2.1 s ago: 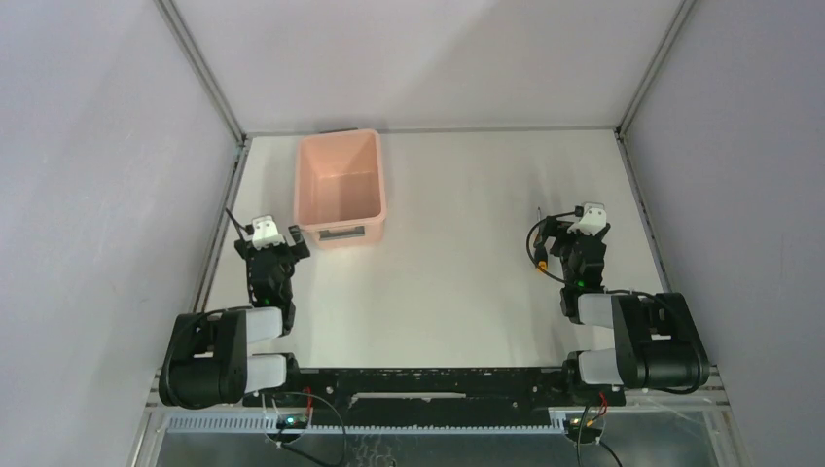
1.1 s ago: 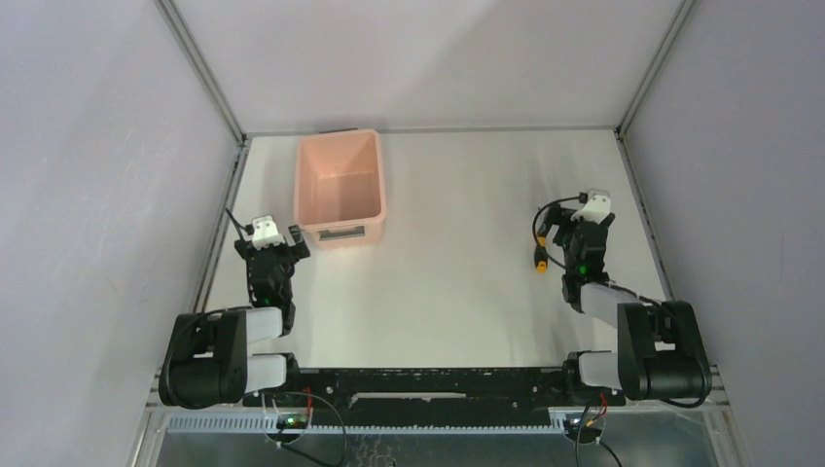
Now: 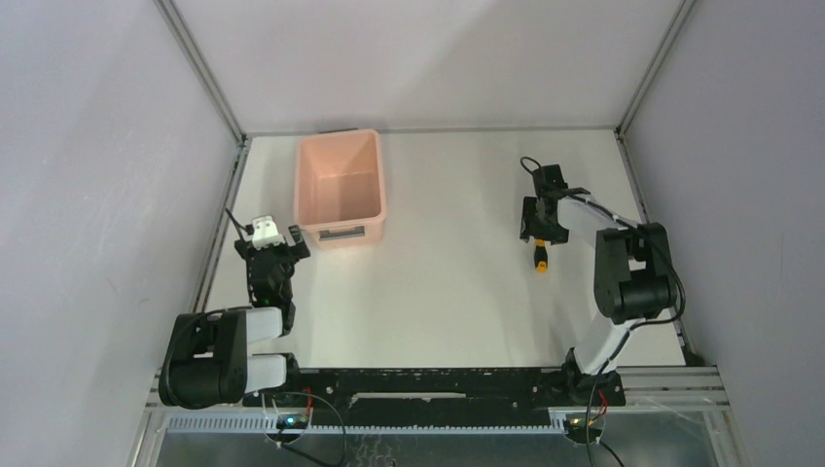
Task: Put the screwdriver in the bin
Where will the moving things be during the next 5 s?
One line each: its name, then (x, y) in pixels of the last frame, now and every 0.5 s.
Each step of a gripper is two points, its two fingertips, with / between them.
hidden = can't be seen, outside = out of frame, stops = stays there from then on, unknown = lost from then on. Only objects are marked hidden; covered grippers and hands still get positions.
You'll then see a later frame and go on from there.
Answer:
black and orange screwdriver: (540, 243) (540, 240) (536, 234) (515, 210) (481, 164) (408, 121) (357, 133) (343, 182) (340, 192) (324, 204) (321, 204)
right gripper: (523, 237)/(554, 243) (530, 238)/(547, 241) (531, 233)/(541, 236) (509, 209)/(518, 214) (476, 161)/(483, 168) (401, 121)/(409, 128) (351, 135)/(359, 142) (337, 184)/(346, 189) (335, 194)/(344, 199) (333, 196)/(348, 202) (402, 145)/(420, 151)

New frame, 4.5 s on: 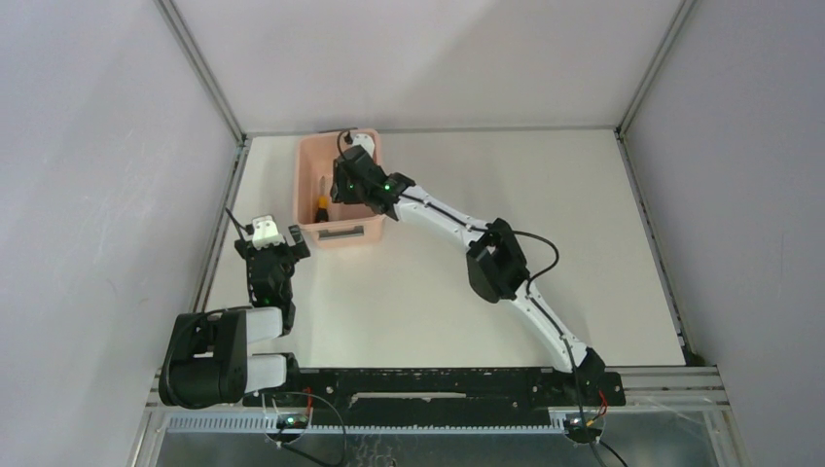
right gripper: (333, 196)/(348, 203) (407, 141)/(426, 147) (447, 130)/(466, 135) (462, 148)/(481, 154) (477, 167)/(495, 173) (491, 185)/(509, 192) (506, 204)/(524, 211) (521, 223)/(538, 230) (536, 241)/(553, 249) stops

